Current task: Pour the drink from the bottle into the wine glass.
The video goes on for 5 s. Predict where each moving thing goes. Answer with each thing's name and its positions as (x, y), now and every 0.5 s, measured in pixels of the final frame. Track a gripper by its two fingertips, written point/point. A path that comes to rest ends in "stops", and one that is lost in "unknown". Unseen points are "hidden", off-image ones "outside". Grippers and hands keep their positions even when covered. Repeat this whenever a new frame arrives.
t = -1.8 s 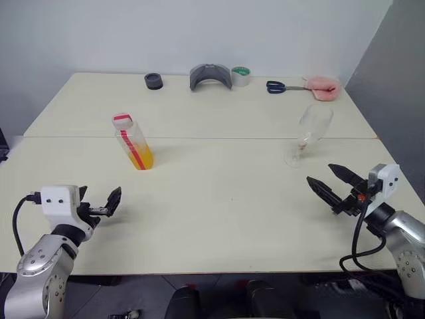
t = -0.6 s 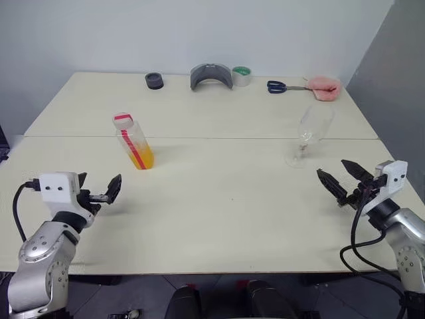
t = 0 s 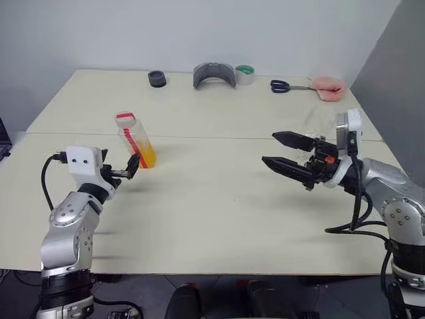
clear bottle of orange drink: (137, 142) (140, 141) (140, 141) (140, 141) (141, 141) (186, 147) (223, 151) (229, 152) stops
white bottle cap with red stripe: (126, 119) (129, 118) (129, 118) (129, 118) (131, 118) (182, 121) (224, 125) (231, 126) stops
clear wine glass: (313, 134) (316, 135) (316, 135) (316, 135) (318, 135) (322, 135) stops
left gripper: (107, 149)/(139, 153) (118, 138)/(147, 140) (123, 131)/(152, 132) (124, 127)/(153, 127) (126, 126)/(152, 125) (177, 129)/(198, 135) (219, 133)/(237, 145) (225, 134)/(242, 148) stops
right gripper: (262, 158)/(272, 134) (255, 154)/(266, 131) (254, 155)/(266, 131) (253, 154)/(266, 130) (252, 149)/(267, 126) (231, 135)/(249, 114) (218, 128)/(239, 109) (216, 129)/(236, 110) (221, 123)/(230, 114) (218, 127)/(230, 114) (216, 131)/(230, 114)

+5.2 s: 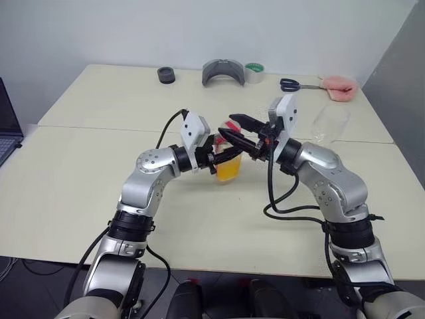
clear bottle of orange drink: (228, 154) (228, 162) (225, 175) (226, 158) (232, 160) (233, 159) (233, 159) (235, 160) (237, 161) stops
white bottle cap with red stripe: (230, 129) (230, 135) (228, 146) (226, 130) (233, 132) (234, 130) (234, 129) (238, 130) (241, 133) stops
left gripper: (228, 135)/(244, 148) (232, 142)/(245, 157) (238, 154)/(245, 175) (236, 138)/(246, 154) (241, 142)/(250, 159) (241, 141)/(250, 158) (242, 140)/(252, 156) (245, 141)/(254, 158) (247, 143)/(256, 161) stops
right gripper: (218, 130)/(229, 116) (222, 136)/(227, 118) (229, 149)/(228, 121) (236, 132)/(258, 112) (215, 143)/(234, 120) (213, 136)/(231, 116) (220, 133)/(229, 117) (223, 134)/(231, 114) (222, 133)/(239, 110) (222, 133)/(240, 112) (222, 135)/(234, 120)

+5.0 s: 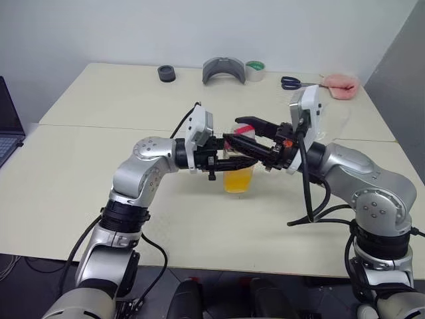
clear bottle of orange drink: (239, 161) (240, 163) (241, 163) (241, 163) (241, 161) (242, 159) (242, 157) (242, 156) stops
right gripper: (222, 135)/(234, 120) (226, 138)/(232, 122) (239, 151)/(242, 121) (239, 149)/(249, 117) (234, 143)/(249, 114) (228, 138)/(248, 111) (238, 139)/(257, 113) (241, 138)/(260, 112) (234, 136)/(253, 110) (234, 136)/(253, 110) (241, 138)/(260, 114)

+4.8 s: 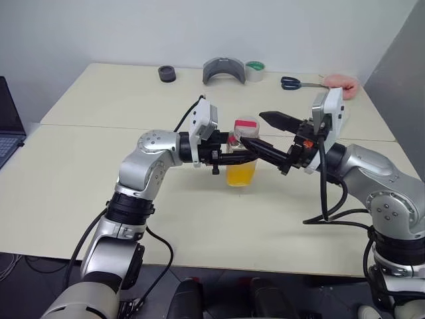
clear bottle of orange drink: (243, 154) (244, 154) (244, 154) (243, 154) (242, 154) (243, 155) (245, 155) (223, 149) (185, 140) (147, 130) (147, 130)
white bottle cap with red stripe: (246, 126) (247, 126) (247, 126) (253, 108) (287, 123) (315, 169) (320, 188) stops
left gripper: (253, 136)/(262, 154) (254, 136)/(262, 154) (254, 136)/(262, 155) (253, 136)/(262, 154) (252, 137)/(260, 155) (253, 138)/(262, 156) (254, 138)/(263, 157) (226, 133)/(239, 147) (180, 124)/(197, 131) (133, 116)/(155, 114) (131, 137)/(159, 136)
right gripper: (240, 138)/(259, 114) (242, 138)/(261, 114) (233, 132)/(250, 109) (236, 110)/(249, 93) (273, 123)/(284, 112) (300, 163)/(312, 158) (300, 172)/(322, 166) (285, 164)/(311, 150) (265, 156)/(285, 135) (244, 148)/(260, 120) (249, 158)/(265, 133)

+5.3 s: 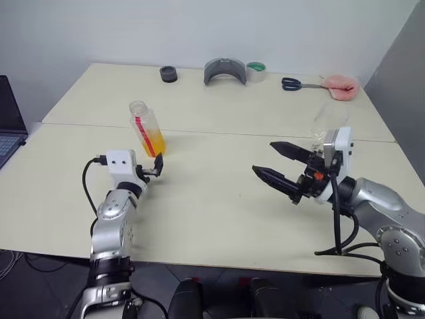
clear bottle of orange drink: (147, 130) (146, 130) (142, 131) (141, 131) (140, 131) (133, 133) (139, 132) stops
white bottle cap with red stripe: (323, 190) (321, 189) (318, 187) (317, 187) (317, 187) hidden (316, 186) (321, 189) (314, 186) (319, 187) (319, 187)
clear wine glass: (325, 133) (323, 132) (319, 130) (319, 130) (311, 128) (269, 122) (237, 133) (234, 134) (228, 134) (232, 135) (232, 135)
left gripper: (130, 152)/(161, 153) (174, 162)/(198, 176) (196, 159)/(213, 182) (200, 155)/(217, 178) (201, 156)/(218, 179) (188, 161)/(209, 181) (151, 180)/(180, 194) (143, 178)/(173, 191) (110, 165)/(144, 173) (110, 140)/(142, 149) (118, 130)/(149, 139)
right gripper: (252, 166)/(270, 144) (283, 175)/(306, 165) (293, 154)/(320, 150) (294, 145)/(317, 142) (292, 139)/(299, 137) (254, 133)/(258, 131) (227, 146)/(232, 144) (231, 166)/(246, 150) (252, 169)/(261, 140) (239, 158)/(252, 130) (240, 159)/(252, 130)

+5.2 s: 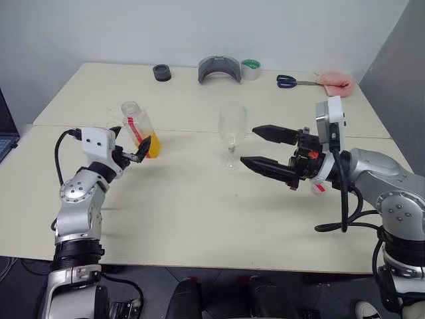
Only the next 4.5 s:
clear bottle of orange drink: (141, 131) (142, 130) (145, 131) (169, 105) (190, 93) (201, 96) (205, 93) (209, 88) (215, 84) (216, 81)
left gripper: (121, 127)/(151, 136) (128, 121)/(157, 129) (136, 123)/(157, 129) (164, 99)/(182, 108) (188, 86)/(203, 99) (203, 85)/(210, 102) (209, 79)/(210, 98) (213, 74)/(210, 92) (218, 69)/(212, 88) (219, 66)/(212, 85)
right gripper: (240, 159)/(252, 130) (239, 154)/(253, 126) (240, 149)/(254, 122) (250, 145)/(269, 118) (252, 141)/(273, 116) (251, 139)/(273, 116) (251, 138)/(274, 116) (252, 138)/(274, 117) (249, 139)/(272, 118) (249, 141)/(272, 120)

